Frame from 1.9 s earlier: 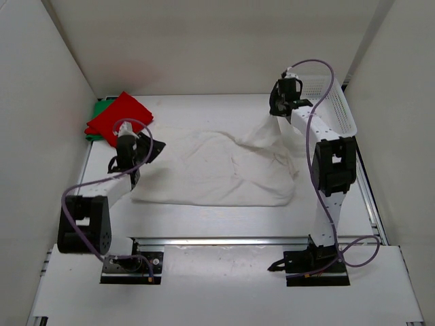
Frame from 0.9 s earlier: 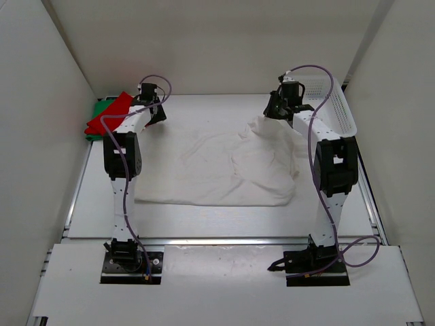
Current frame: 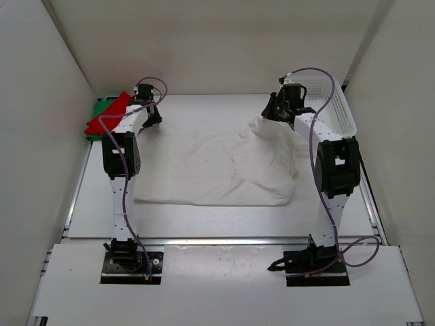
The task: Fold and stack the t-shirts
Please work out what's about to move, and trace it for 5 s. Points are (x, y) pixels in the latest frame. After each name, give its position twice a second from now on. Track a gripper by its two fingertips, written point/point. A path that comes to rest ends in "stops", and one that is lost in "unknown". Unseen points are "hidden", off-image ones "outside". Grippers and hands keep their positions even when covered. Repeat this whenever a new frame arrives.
white t-shirt: (218, 166) (219, 164) (220, 164) (218, 166) (214, 169) (215, 176) (215, 178) stops
robot's left gripper: (152, 125)/(157, 123) (152, 127)/(158, 125) (154, 127)/(157, 126) (158, 127)/(158, 127) (157, 133)/(157, 133) (142, 138)/(142, 138) (138, 141)/(138, 141) (136, 173)/(139, 170) (163, 155)/(167, 153) (157, 171)/(161, 167) (143, 181)/(148, 174)
robot's right gripper: (263, 114)/(264, 114) (275, 99)/(277, 99) (275, 103)/(276, 103) (272, 107)/(273, 107) (276, 146)/(277, 147) (285, 156)/(286, 157) (292, 170)/(293, 170) (289, 185)/(291, 185) (283, 177)/(285, 178) (263, 167)/(270, 169) (260, 164)/(262, 165)

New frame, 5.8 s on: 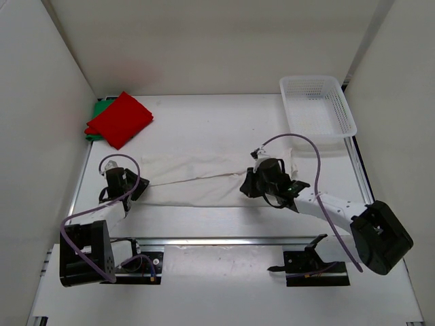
white t-shirt: (215, 180) (215, 180) (215, 180) (215, 180) (215, 180) (214, 180) (212, 181) (213, 182) (209, 176) (202, 166) (195, 157)
robot's left gripper: (143, 187)/(148, 181) (145, 182)/(145, 182) (138, 175)/(139, 173) (151, 164)/(155, 159) (182, 156)/(186, 152) (168, 159)/(171, 155) (163, 162)/(165, 157) (194, 167)/(198, 163) (194, 181)/(198, 178) (194, 178)/(201, 177) (187, 181)/(194, 179)
robot's right gripper: (241, 188)/(242, 188) (258, 187)/(263, 188) (271, 192)/(276, 194) (277, 154)/(279, 155) (284, 152)/(291, 156) (290, 157)/(291, 158) (293, 160)/(298, 164) (277, 171)/(278, 171) (277, 177)/(281, 180) (255, 163)/(256, 164) (221, 118)/(226, 120)

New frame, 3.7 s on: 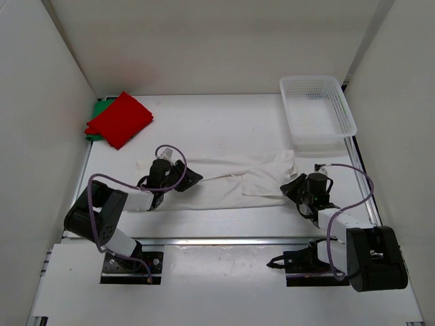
white t-shirt: (213, 182) (206, 173) (200, 163) (195, 156) (195, 156) (201, 157) (218, 160) (235, 164) (239, 164) (234, 172) (234, 156)
robot's left gripper: (197, 180)/(201, 176) (194, 175)/(200, 173) (191, 178)/(198, 177) (187, 181)/(194, 180) (185, 177)/(192, 176) (183, 176)/(190, 174) (193, 195)/(203, 195) (200, 216)/(211, 218) (210, 219)/(215, 221) (204, 229)/(204, 229) (208, 178)/(208, 178)
robot's right gripper: (282, 187)/(283, 187) (271, 164)/(273, 165) (236, 140)/(237, 140) (222, 96)/(231, 98) (214, 181)/(222, 182) (202, 175)/(203, 175) (257, 166)/(264, 171) (262, 198)/(270, 200) (265, 225)/(270, 227) (260, 236)/(262, 237) (265, 184)/(266, 184)

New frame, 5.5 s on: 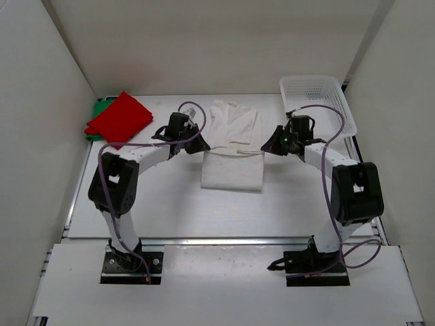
white t-shirt: (233, 147) (233, 147) (232, 147) (232, 147) (230, 149) (230, 149) (227, 156) (224, 170) (230, 156) (228, 145) (226, 141)
robot's left gripper: (209, 148)/(209, 148) (203, 142)/(209, 140) (216, 169)/(219, 168) (207, 183)/(210, 182) (193, 187)/(208, 183) (199, 185)/(205, 183) (200, 192)/(200, 192) (193, 199)/(193, 199) (199, 142)/(199, 142) (176, 127)/(190, 117) (219, 131)/(226, 128)
robot's right gripper: (262, 148)/(263, 149) (262, 141)/(267, 143) (237, 148)/(238, 148) (252, 184)/(253, 184) (257, 178)/(262, 180) (255, 186)/(260, 188) (255, 191)/(256, 191) (252, 204)/(254, 204) (257, 133)/(258, 133) (248, 108)/(254, 112) (239, 120)/(240, 121)

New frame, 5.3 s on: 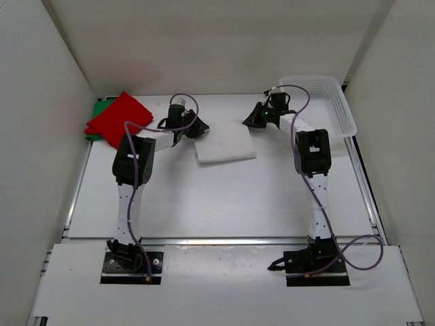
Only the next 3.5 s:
white t-shirt: (224, 141) (222, 141) (219, 141) (219, 141) (223, 141) (220, 131) (177, 110) (125, 118)
robot's left gripper: (204, 131)/(209, 128) (197, 134)/(201, 130) (203, 159)/(206, 156) (189, 157)/(197, 149) (182, 148)/(194, 140) (218, 137)/(219, 136) (152, 89)/(153, 88) (109, 147)/(112, 130)
robot's right gripper: (242, 124)/(243, 124) (241, 122)/(242, 122) (242, 145)/(243, 145) (241, 141)/(246, 143) (242, 125)/(249, 127) (251, 126)/(257, 128) (254, 128)/(259, 131) (244, 132)/(249, 134)

